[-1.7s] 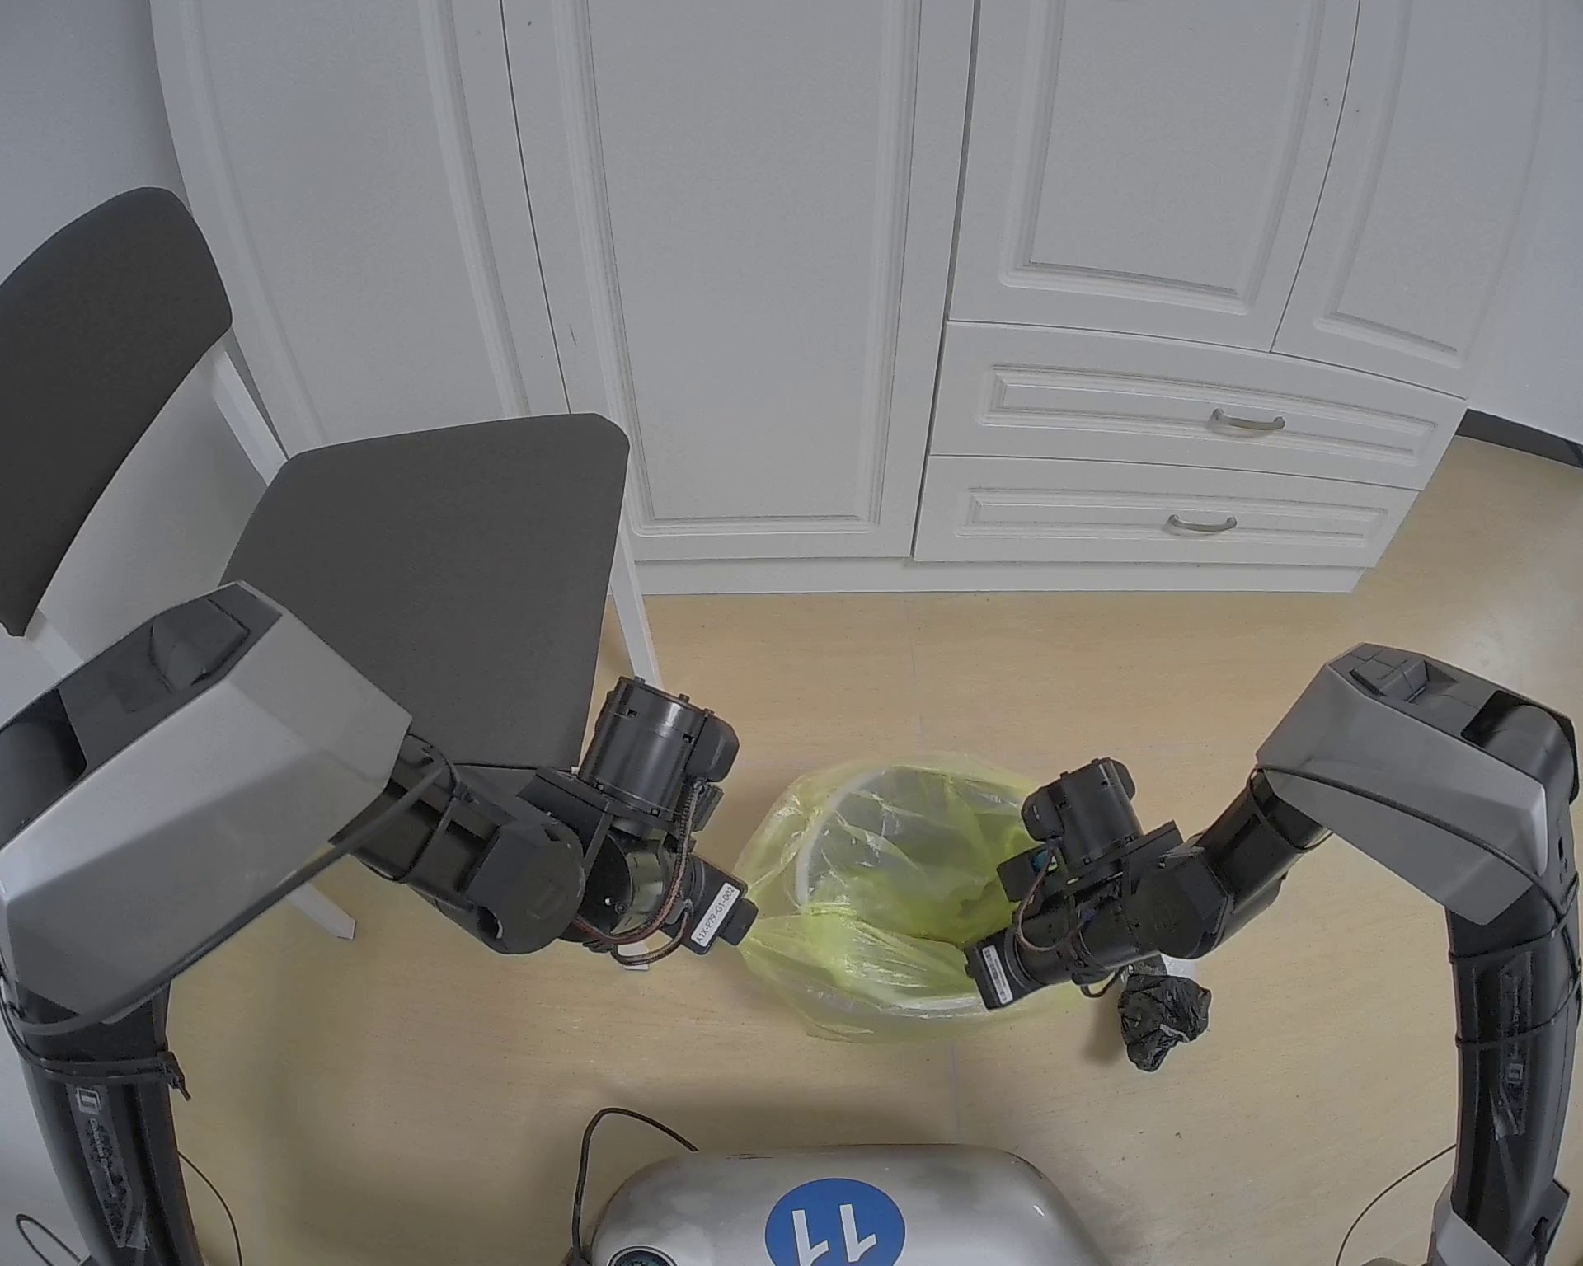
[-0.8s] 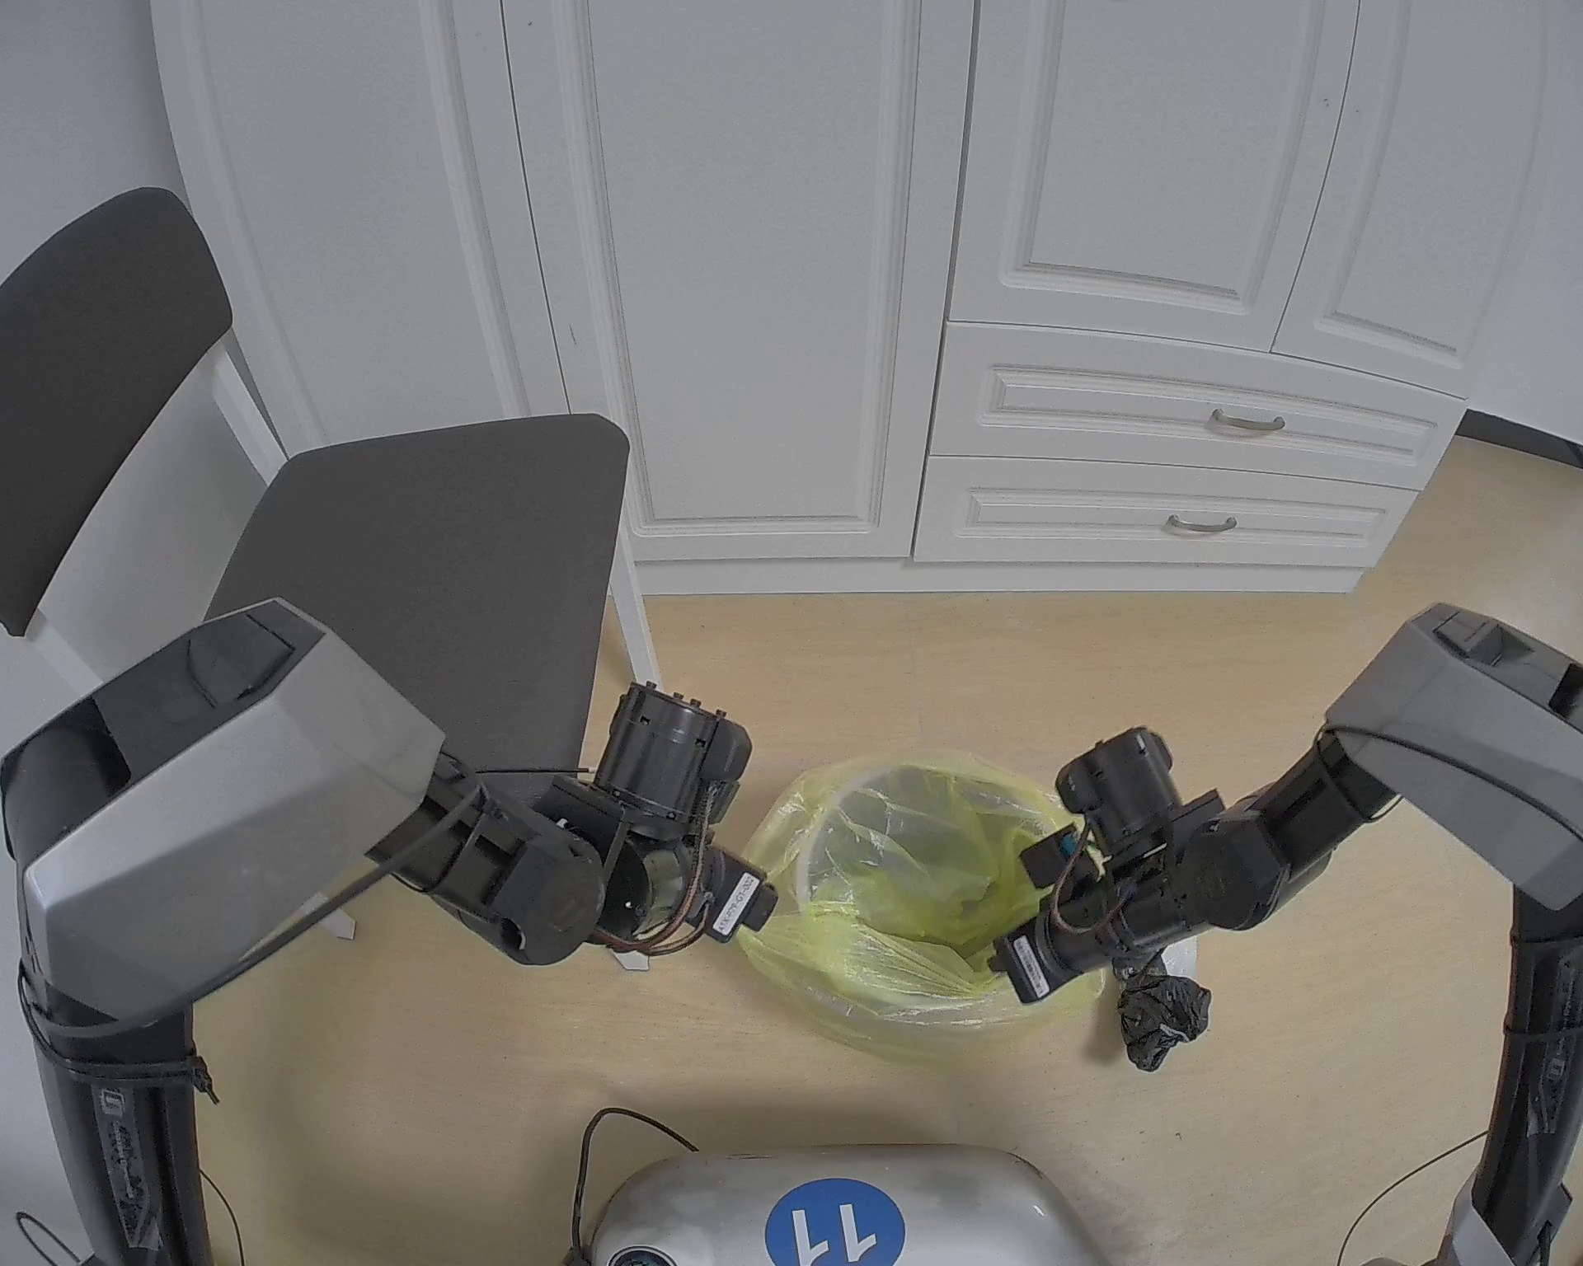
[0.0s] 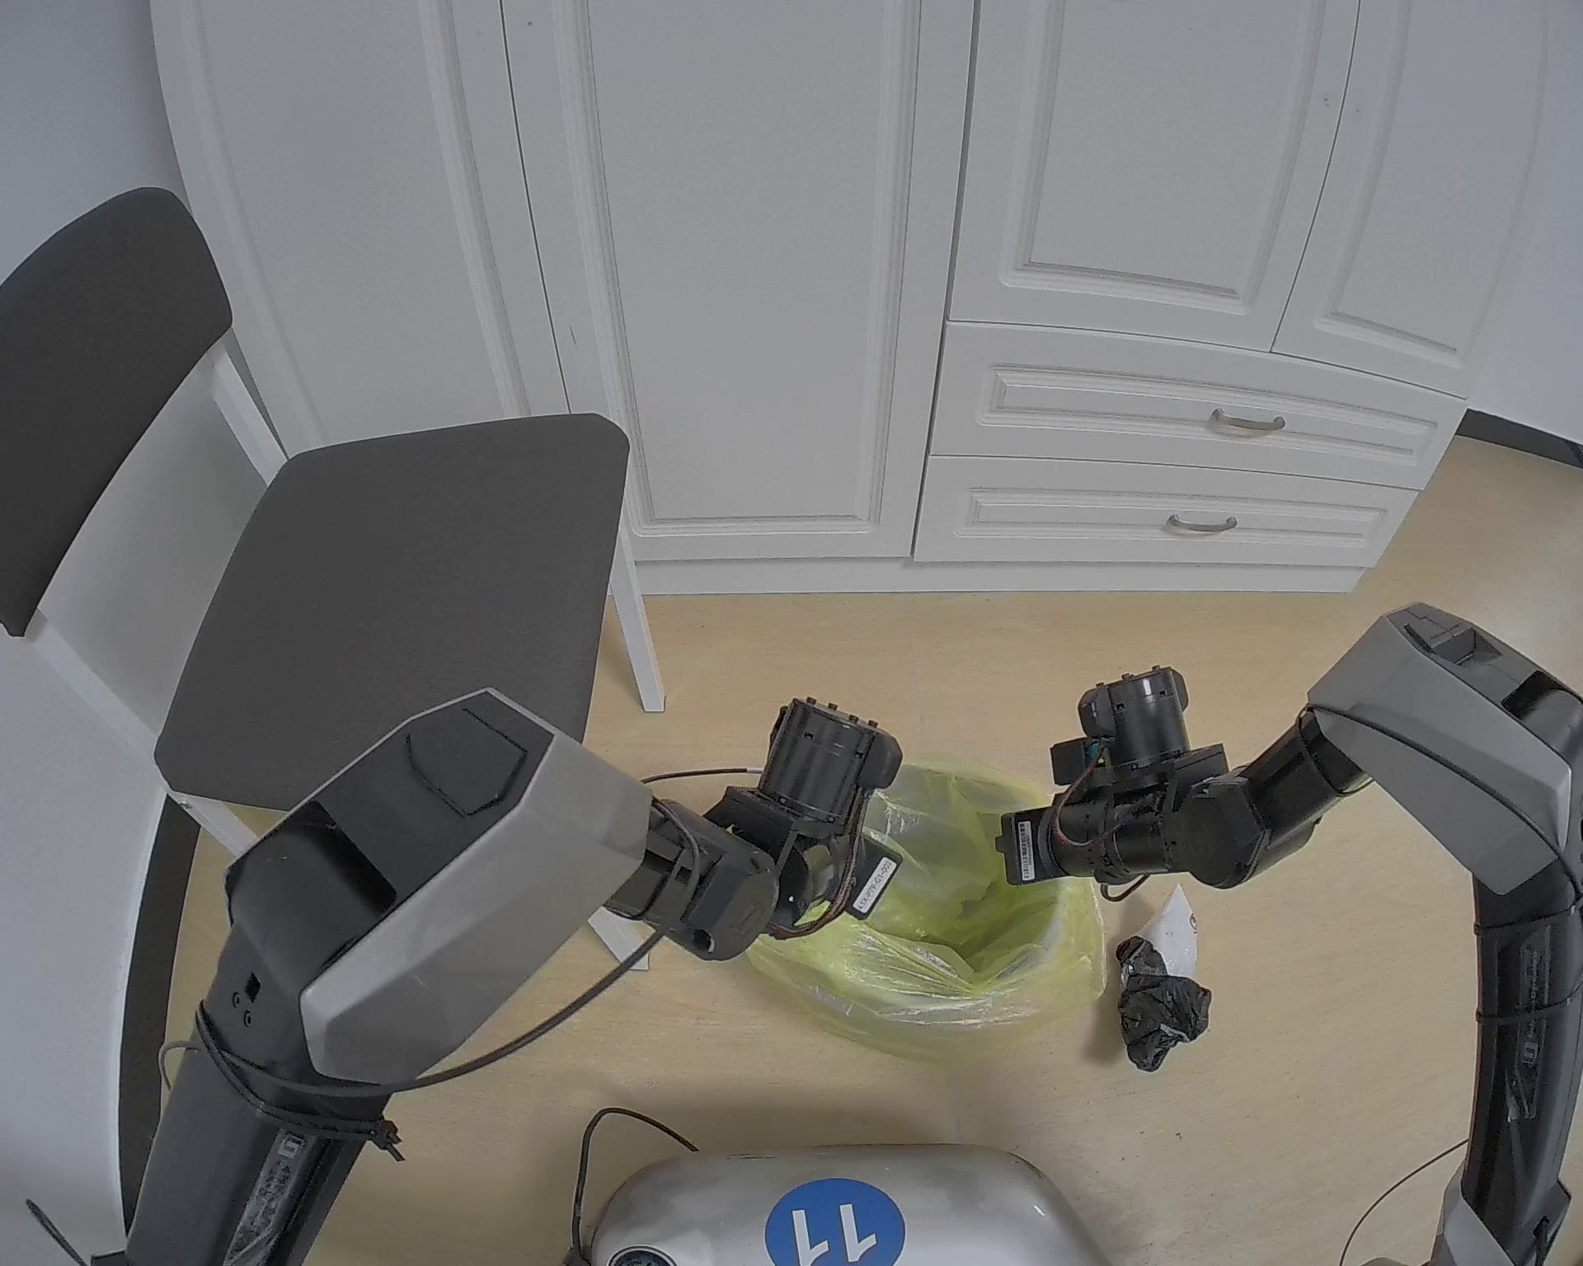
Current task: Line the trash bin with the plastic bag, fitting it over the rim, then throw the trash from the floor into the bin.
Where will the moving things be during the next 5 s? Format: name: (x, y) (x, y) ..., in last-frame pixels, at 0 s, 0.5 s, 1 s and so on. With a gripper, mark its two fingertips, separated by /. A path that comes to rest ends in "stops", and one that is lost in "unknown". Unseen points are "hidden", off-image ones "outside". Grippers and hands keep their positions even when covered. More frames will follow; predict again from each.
robot's left gripper: (836, 836)/(842, 840) (853, 792)/(859, 795) (808, 759)/(813, 762) (784, 776)/(789, 778) (778, 747)/(783, 748) (758, 785)/(764, 787) (780, 826)/(786, 828) (775, 836)/(781, 838) (750, 837)/(755, 840) (741, 832)/(747, 835) (720, 825)/(726, 828)
robot's right gripper: (1001, 845)/(1006, 844) (1029, 810)/(1034, 810) (1040, 785)/(1045, 785) (1041, 792)/(1046, 792) (973, 841)/(977, 841) (937, 933)/(942, 931) (932, 1013)/(936, 1010) (944, 1015)/(948, 1013) (980, 1026)/(985, 1023) (1047, 974)/(1051, 972) (1064, 915)/(1069, 914)

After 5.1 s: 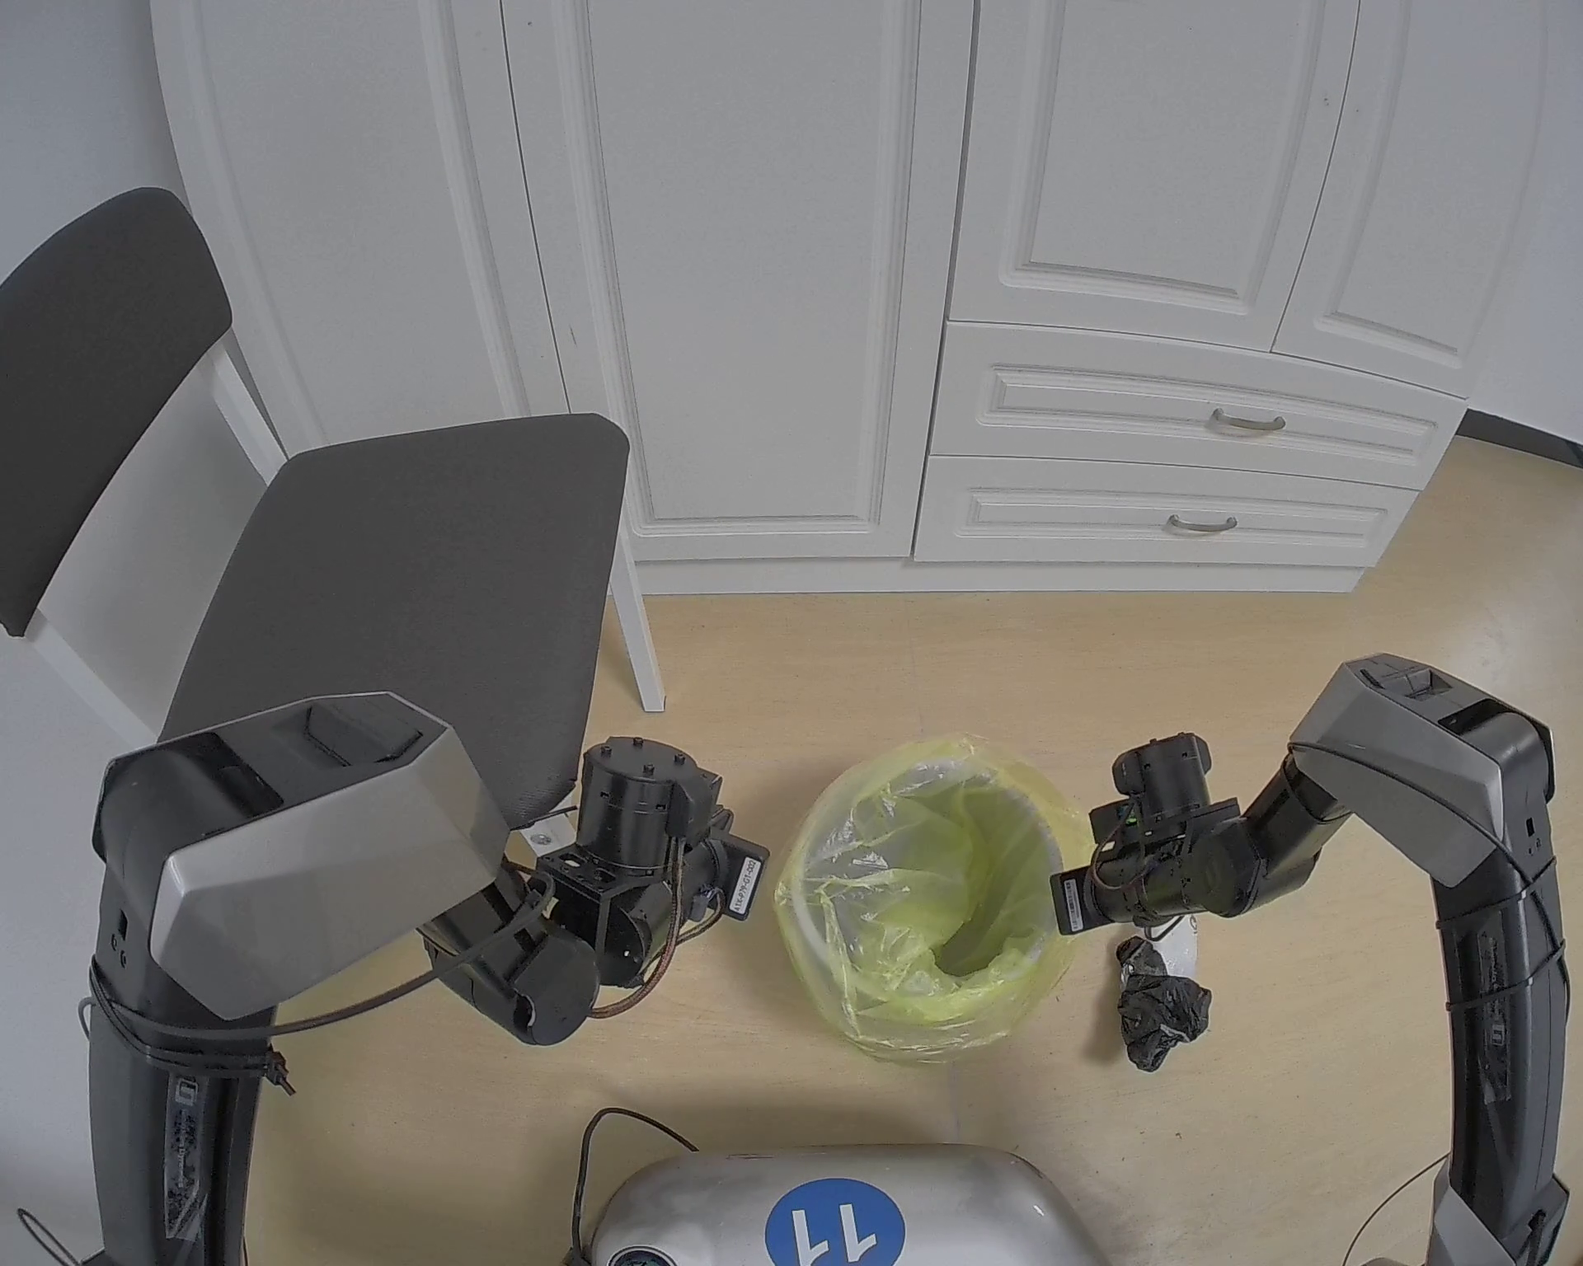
robot's left gripper: (719, 820)/(725, 823) (699, 800)/(705, 802) (686, 794)/(693, 797) (678, 800)/(685, 803) (666, 798)/(673, 802) (638, 792)/(645, 795) (643, 817)/(650, 820) (676, 813)/(683, 816) (728, 796)/(734, 800) (820, 808)/(826, 810) (844, 853)/(850, 855)
robot's right gripper: (1061, 900)/(1065, 899) (1067, 896)/(1072, 895) (1138, 902)/(1142, 900) (1162, 889)/(1165, 886) (1083, 862)/(1088, 860) (957, 879)/(962, 878) (872, 931)/(878, 930) (862, 1002)/(868, 1000) (881, 947)/(886, 946) (963, 857)/(969, 857) (983, 866)/(989, 865)

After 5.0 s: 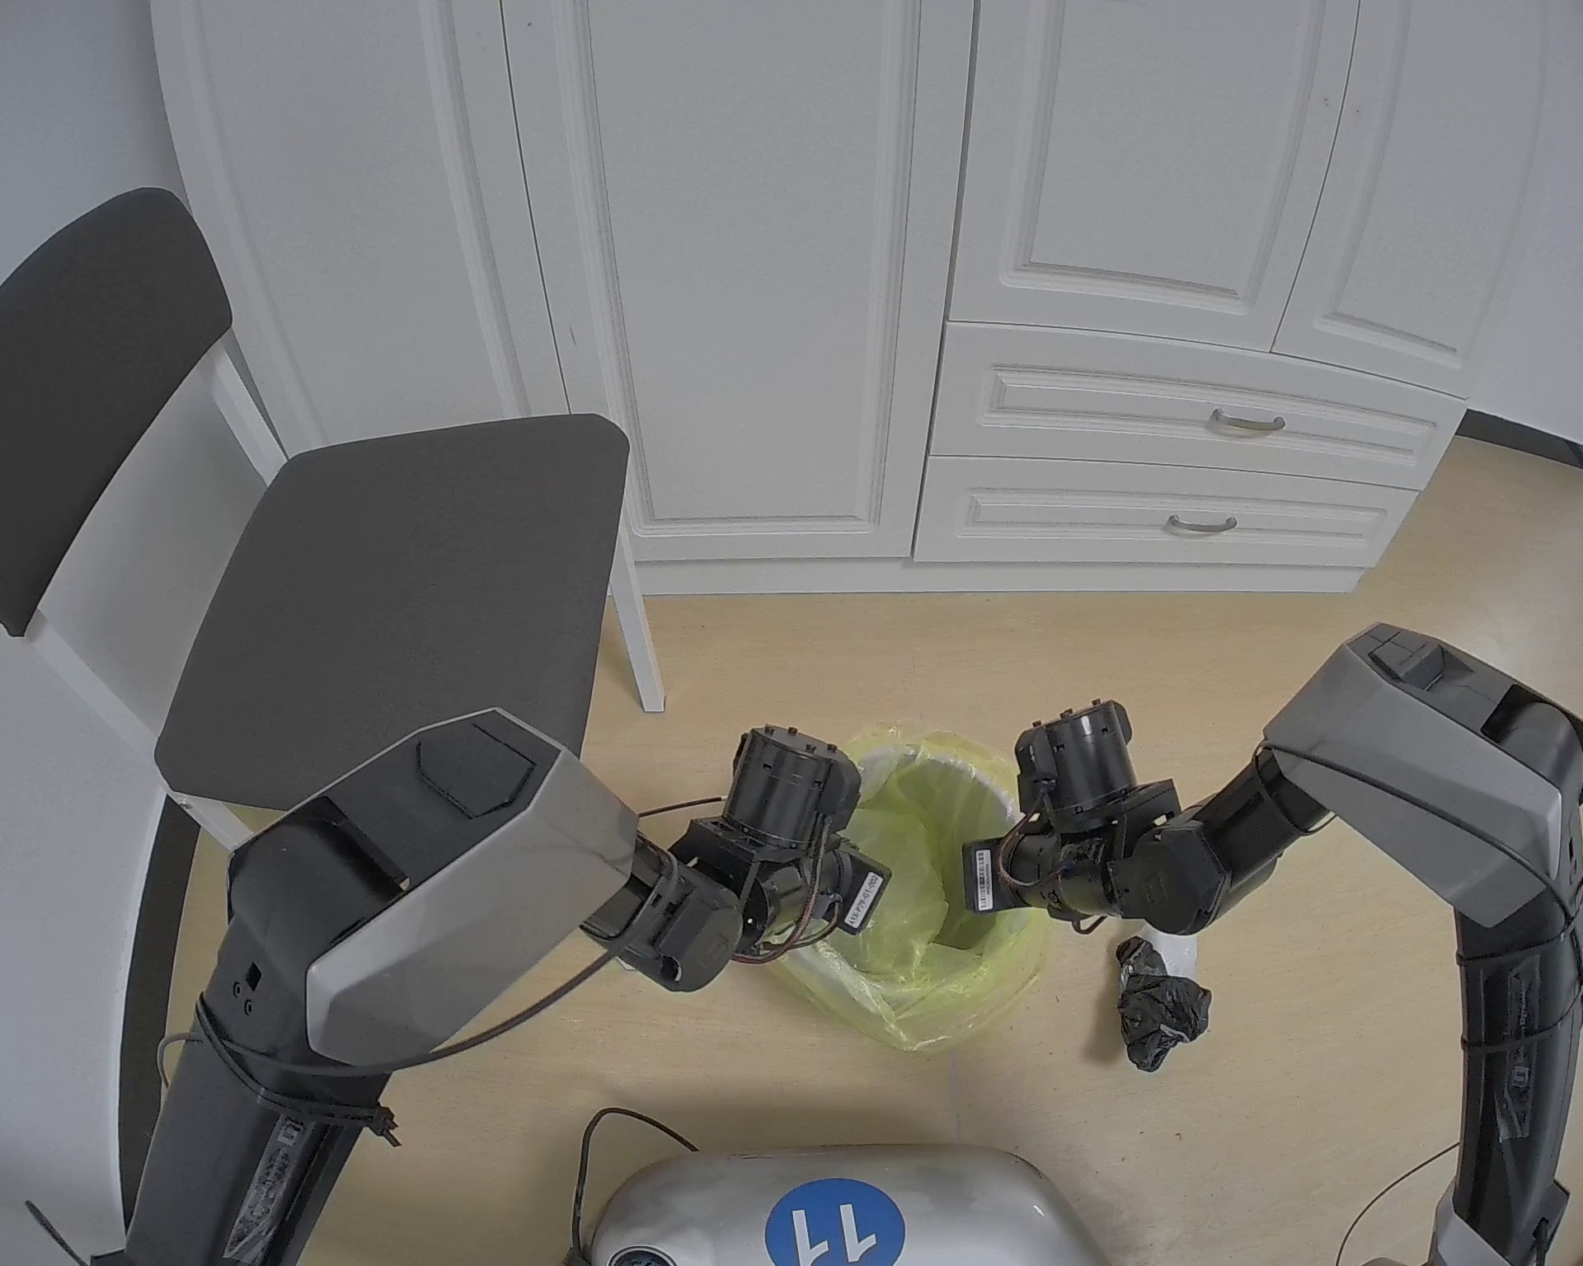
yellow plastic bag: (908, 888) (908, 888) (908, 890) (908, 882) (910, 868) (910, 869) (908, 873) (907, 873) (906, 873) (903, 852) (901, 826)
white trash bin: (905, 880) (905, 880) (905, 880) (905, 878) (905, 872) (905, 871) (905, 873) (905, 873) (905, 873) (903, 852) (901, 826)
crumpled black plastic: (1160, 1006) (1160, 1006) (1160, 1006) (1160, 1006) (1160, 1006) (1160, 1006) (1160, 1006) (1160, 1006) (1160, 1006) (1157, 989) (1153, 966)
white paper wrapper: (1170, 945) hidden hidden (1170, 945) (1170, 945) (1170, 945) (1170, 945) (1170, 945) (1170, 945) (1166, 926) (1161, 902)
robot's left gripper: (844, 853)/(850, 855) (775, 842)/(781, 844) (758, 863)/(763, 865) (757, 854)/(763, 856) (768, 823)/(773, 826) (763, 816)/(768, 818) (735, 837)/(740, 839) (692, 827)/(699, 830) (608, 872)/(616, 876) (561, 878)/(568, 882) (521, 844)/(528, 847)
robot's right gripper: (983, 866)/(989, 865) (994, 956)/(999, 954) (1007, 989)/(1012, 986) (1018, 972)/(1022, 970) (1040, 919)/(1044, 917) (1060, 895)/(1065, 894) (1103, 896)/(1108, 894) (1219, 873)/(1223, 871) (1319, 910)/(1324, 910) (1390, 923)/(1394, 924) (1357, 870)/(1362, 871)

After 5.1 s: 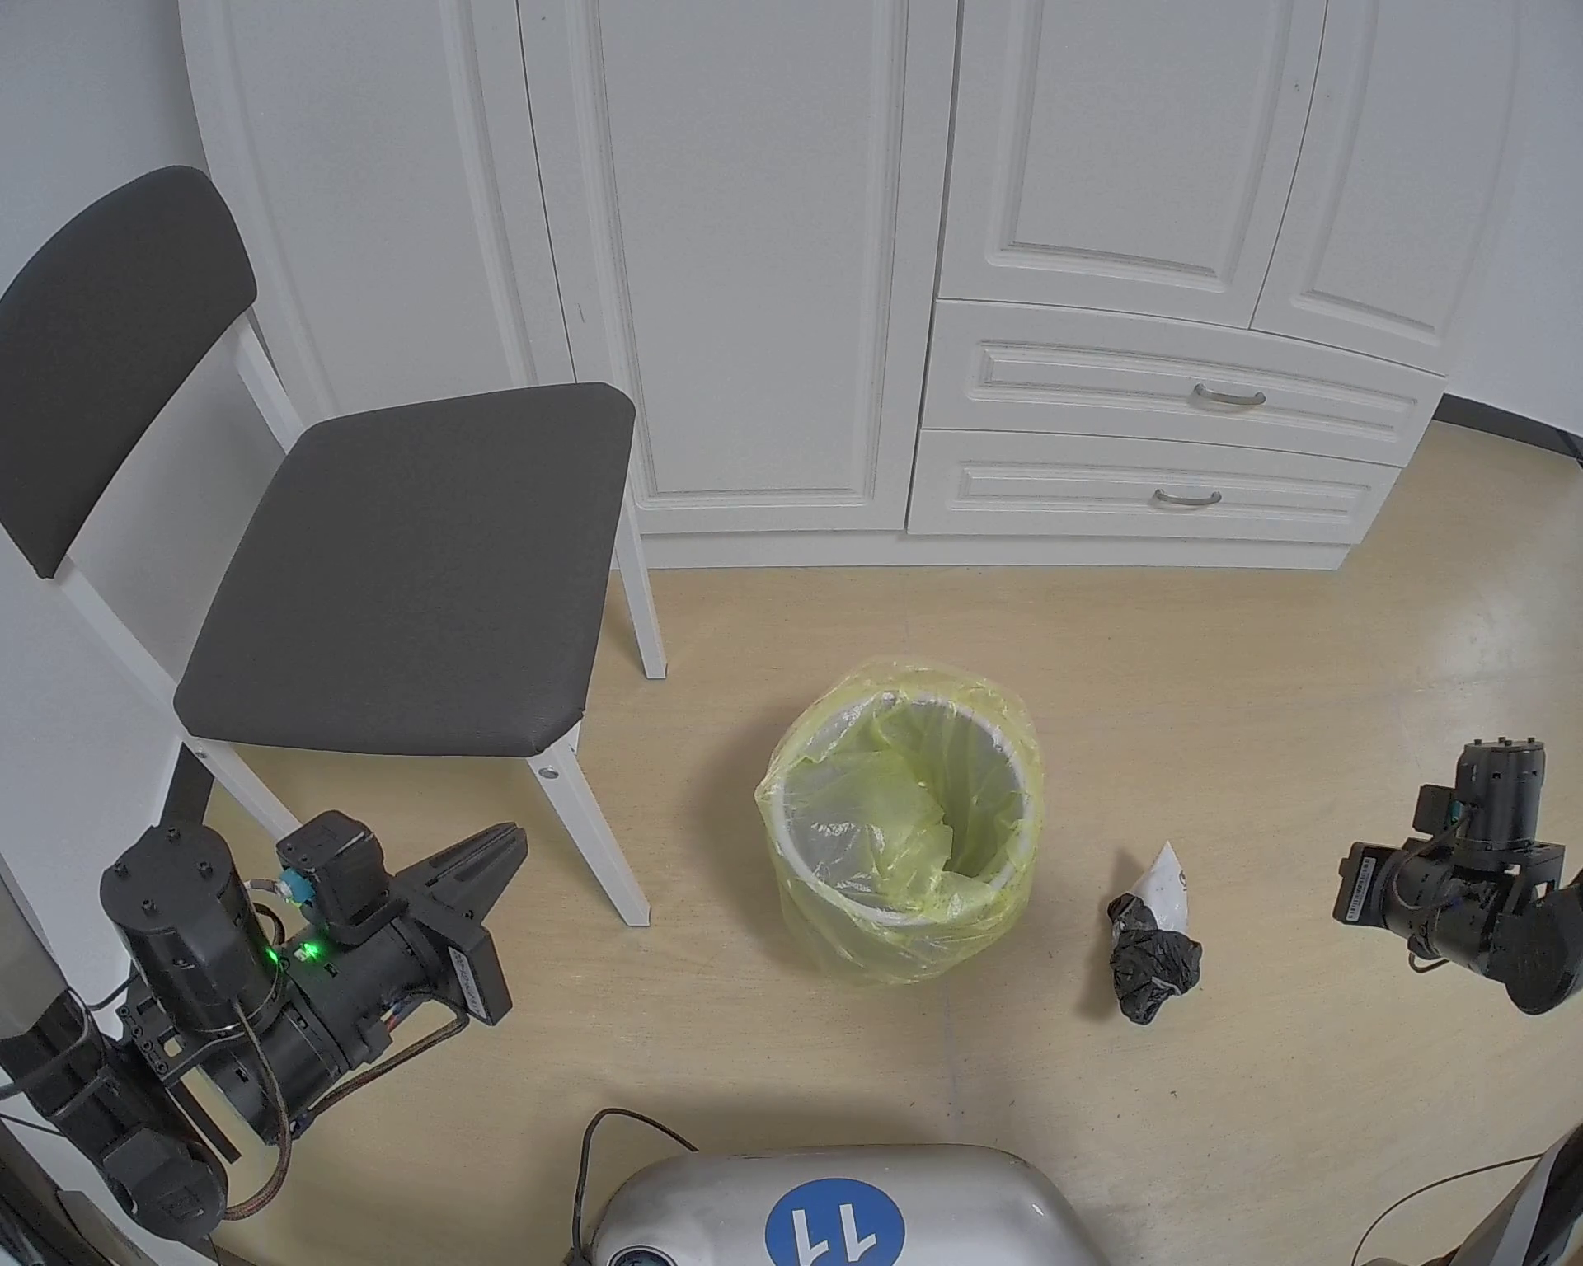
robot's left gripper: (515, 842)/(522, 846) (502, 824)/(510, 827) (477, 817)/(526, 836) (431, 794)/(575, 853) (429, 809)/(572, 871) (429, 814)/(572, 875) (431, 808)/(573, 868) (445, 819)/(585, 878) stops
robot's right gripper: (1346, 867)/(1351, 868) (1282, 852)/(1287, 852) (1219, 887)/(1280, 891) (1204, 938)/(1288, 937) (1191, 919)/(1269, 923) (1188, 923)/(1264, 928) (1173, 887)/(1249, 899) (1154, 865)/(1232, 879) (1134, 933)/(1213, 932) (1125, 943)/(1196, 937) (1159, 940)/(1162, 940)

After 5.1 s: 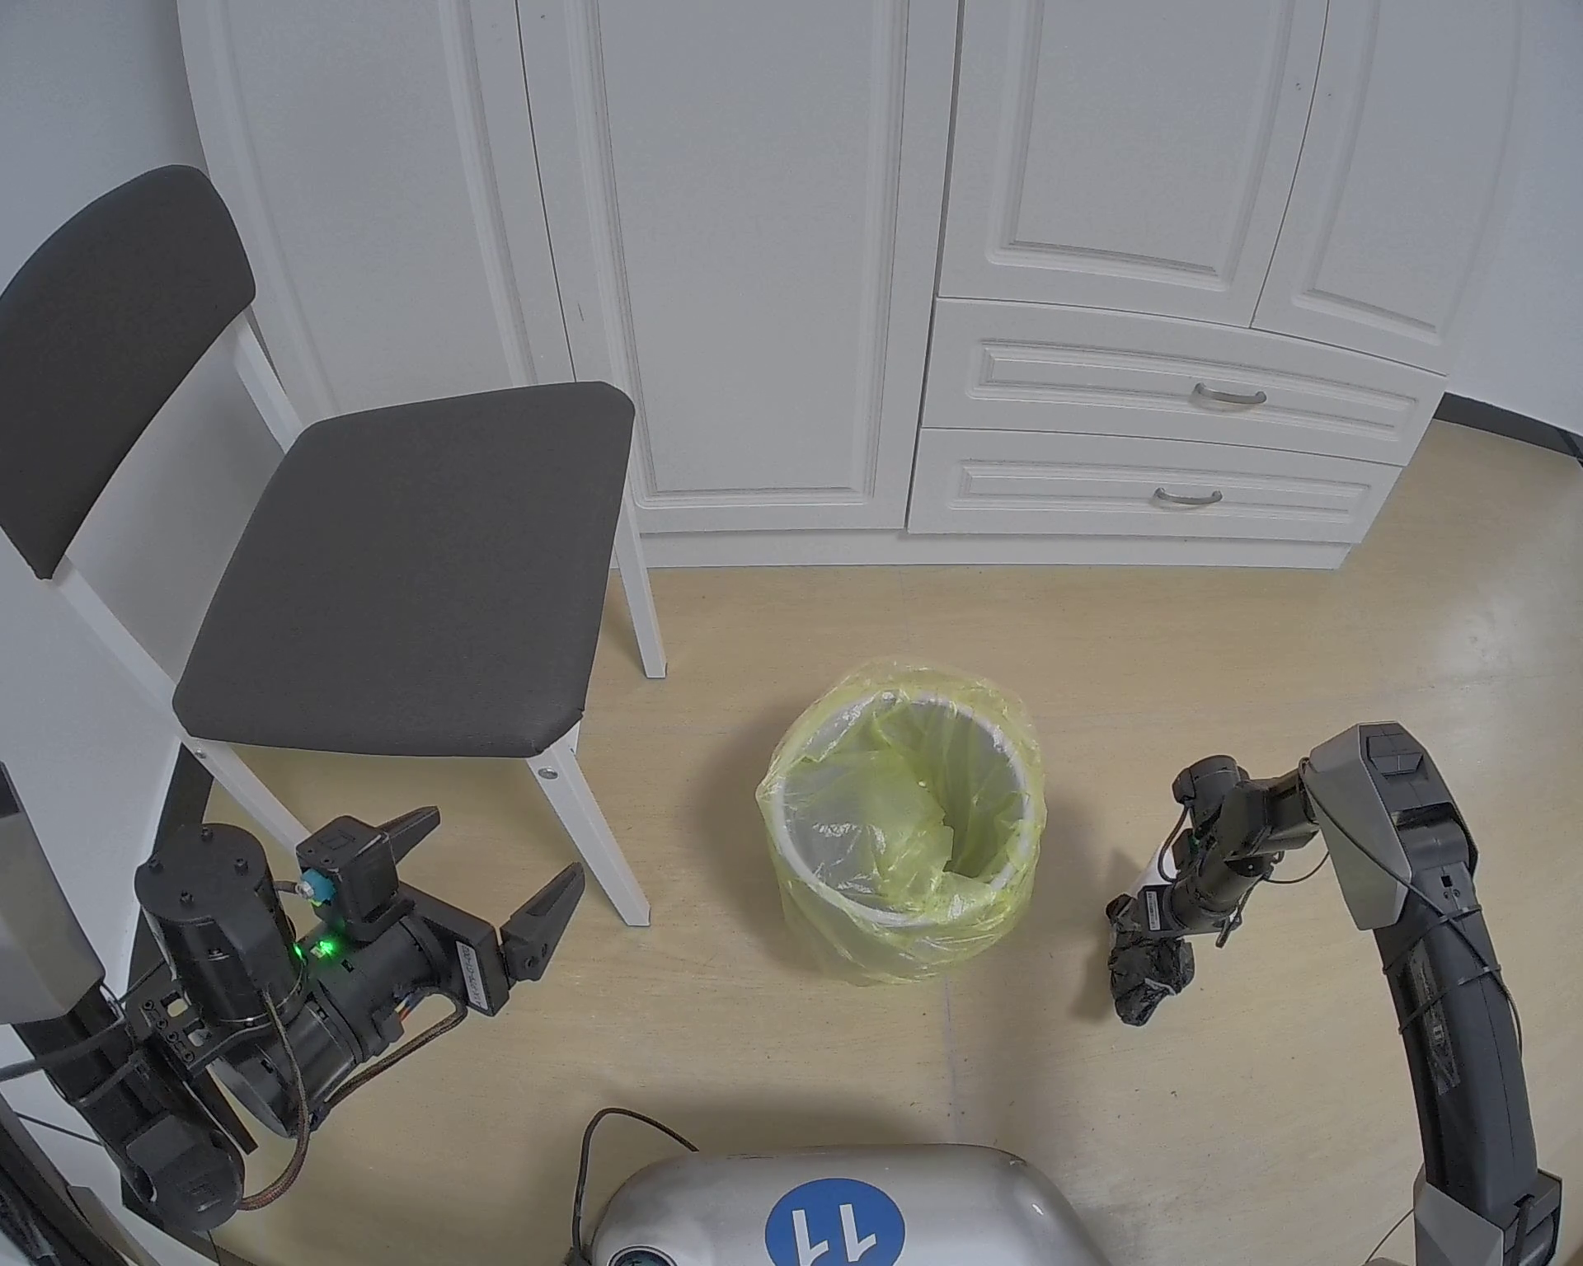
crumpled black plastic: (1148, 962) (1150, 931) (1151, 901) (1160, 862) (1159, 816) (1089, 785) (955, 760) (880, 744) (884, 760) (859, 797) (850, 813)
white paper wrapper: (1155, 898) (1162, 875) (1168, 852) (1181, 816) (1189, 768) (1123, 759) (992, 774) (930, 764) (948, 764) (949, 778) (931, 810)
robot's left gripper: (438, 824)/(575, 879) (433, 820)/(571, 876) (432, 817)/(570, 872) (428, 812)/(567, 867) (427, 809)/(566, 863) (418, 798)/(558, 852) (411, 788)/(552, 842) (422, 797)/(561, 850) (422, 798)/(562, 851) (415, 791)/(555, 842) (413, 789)/(552, 840)
robot's right gripper: (1159, 940)/(1163, 940) (1165, 916)/(1168, 917) (1168, 882)/(1171, 883) (1190, 834)/(1194, 835) (1206, 770)/(1210, 772) (1139, 761)/(1143, 762) (981, 696)/(985, 699) (916, 741)/(920, 744) (940, 718)/(943, 721) (897, 789)/(901, 791) (886, 804)/(889, 806)

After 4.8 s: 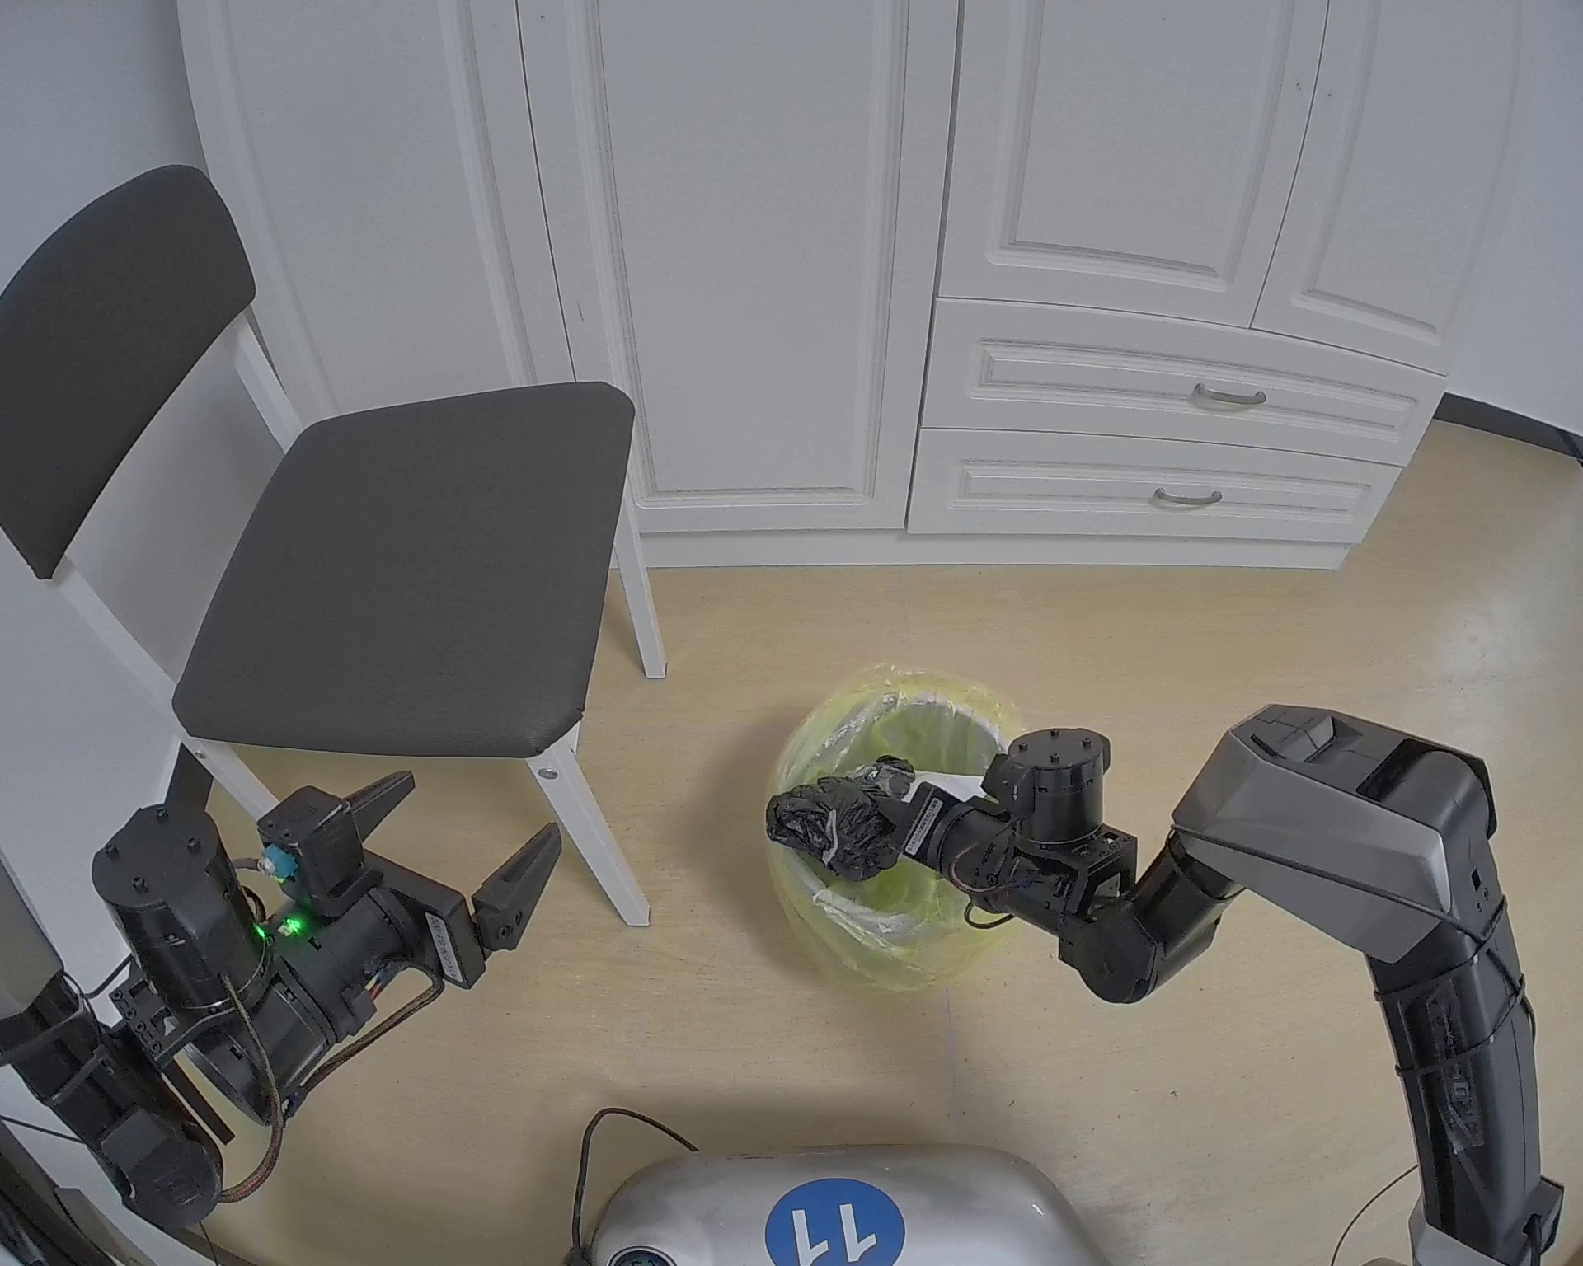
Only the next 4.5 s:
crumpled black plastic: (839, 823) (868, 796) (871, 794) (846, 806) stops
white paper wrapper: (933, 799) (927, 826) (930, 821) (920, 841) stops
robot's left gripper: (413, 789)/(552, 840) (406, 785)/(544, 833) (403, 783)/(541, 831) (399, 778)/(537, 824) (374, 709)/(514, 750) (284, 618)/(432, 662) (168, 572)/(314, 620) (37, 536)/(165, 565) outside outside
robot's right gripper: (887, 806)/(891, 808) (914, 780)/(917, 783) (919, 775)/(926, 781) (898, 734)/(964, 790) (998, 716)/(1088, 730) (1260, 568)/(1357, 579) (1546, 424)/outside outside outside outside

